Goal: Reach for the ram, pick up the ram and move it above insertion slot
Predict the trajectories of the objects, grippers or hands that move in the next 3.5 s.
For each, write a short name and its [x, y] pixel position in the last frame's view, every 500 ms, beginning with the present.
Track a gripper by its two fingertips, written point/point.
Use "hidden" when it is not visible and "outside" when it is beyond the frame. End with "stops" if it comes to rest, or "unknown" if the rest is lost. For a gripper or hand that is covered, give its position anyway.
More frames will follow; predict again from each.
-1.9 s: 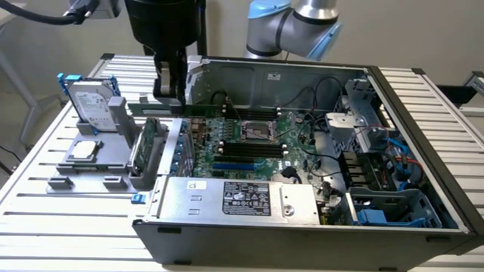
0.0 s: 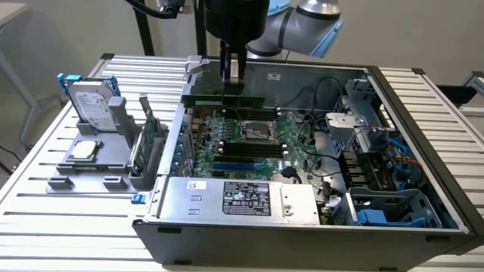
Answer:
green RAM stick: [223, 100] [230, 96] [237, 92] [244, 91] [250, 90] [255, 91] [259, 91] [259, 91]
gripper: [232, 103]/[233, 105] [240, 98]/[240, 100] [245, 93]/[245, 94] [251, 91]/[252, 92] [258, 90]/[258, 92] [262, 91]/[262, 93] [266, 92]/[266, 93] [267, 92]/[267, 93]

